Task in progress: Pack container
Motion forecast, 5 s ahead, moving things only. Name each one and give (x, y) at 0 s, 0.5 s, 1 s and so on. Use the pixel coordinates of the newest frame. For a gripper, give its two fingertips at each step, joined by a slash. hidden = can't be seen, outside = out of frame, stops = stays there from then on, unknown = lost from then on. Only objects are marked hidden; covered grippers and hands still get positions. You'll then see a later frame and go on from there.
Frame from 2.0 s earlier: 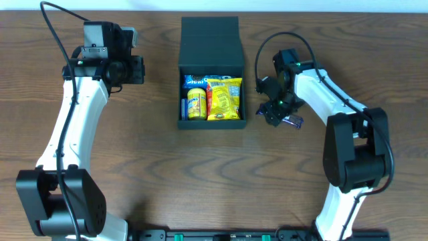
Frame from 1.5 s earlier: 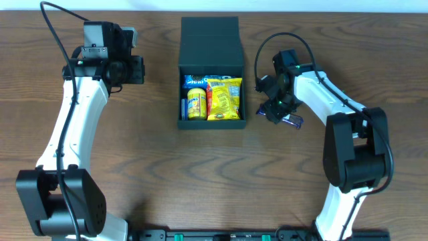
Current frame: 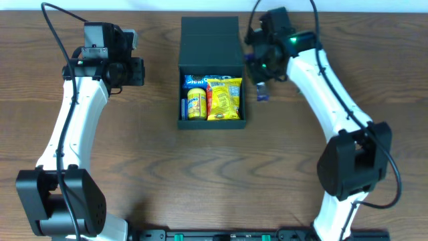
dark blue snack bar: (257, 78) (225, 87) (212, 92) (202, 97) (204, 101) stops
right gripper: (251, 74)/(261, 71) (218, 82)/(228, 80) (206, 87)/(216, 86) (197, 87)/(210, 86) (220, 73)/(240, 71) (294, 67)/(312, 62) (307, 88)/(321, 80) (308, 96)/(317, 84) (309, 99)/(316, 84) (312, 95)/(319, 87) (312, 90)/(320, 86)

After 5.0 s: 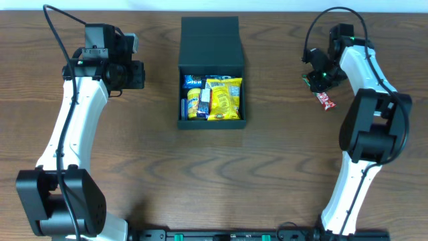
red and green KitKat bar: (318, 92) (278, 68) (226, 77) (197, 86) (188, 93) (186, 97) stops
left gripper: (143, 76)/(143, 76) (143, 76)/(143, 76) (143, 76)/(143, 76) (143, 76)/(143, 76) (143, 76)/(143, 76) (145, 73)/(145, 73) (150, 69)/(150, 69) (166, 62)/(166, 62) (179, 51)/(179, 52) (179, 53)/(179, 55) (179, 49)/(179, 51)
right gripper: (312, 90)/(320, 86) (272, 68)/(280, 63) (220, 75)/(229, 73) (191, 83)/(201, 82) (181, 86)/(196, 86) (208, 74)/(219, 74) (252, 58)/(254, 58) (260, 59)/(260, 60) (247, 54)/(247, 55) (243, 53)/(244, 55) (242, 49)/(243, 51)

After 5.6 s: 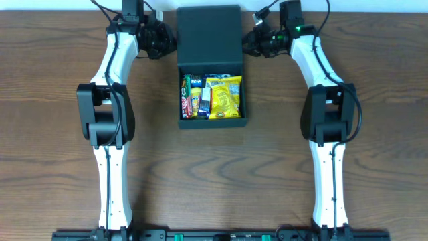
dark box with hinged lid: (211, 68) (211, 64) (211, 64) (211, 72) (212, 89) (212, 96) stops
left gripper: (178, 44)/(178, 46) (177, 35)/(177, 37) (173, 17)/(173, 20) (174, 25)/(174, 28) (175, 39)/(174, 42) (170, 46)/(169, 48) (155, 67)/(155, 70) (150, 105)/(149, 108) (163, 150)/(162, 152) (164, 159)/(163, 161) (143, 152)/(107, 158)
right gripper: (241, 44)/(242, 46) (244, 34)/(244, 37) (248, 19)/(248, 23) (252, 19)/(252, 23) (258, 32)/(259, 34) (271, 42)/(272, 44) (281, 62)/(282, 64) (279, 100)/(280, 102) (267, 155)/(268, 157) (264, 166)/(265, 168) (264, 166)/(265, 168)

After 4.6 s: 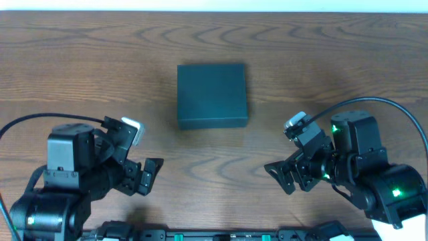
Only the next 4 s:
left gripper: (164, 159)/(163, 161) (140, 150)/(99, 158) (134, 146)/(83, 158) (134, 141)/(83, 157) stops
right gripper: (264, 166)/(265, 168) (264, 166)/(265, 168) (264, 166)/(265, 168) (264, 166)/(265, 168) (264, 166)/(269, 165) (267, 165)/(293, 146) (263, 176)/(294, 152) (261, 179)/(290, 156) (261, 179)/(290, 156)

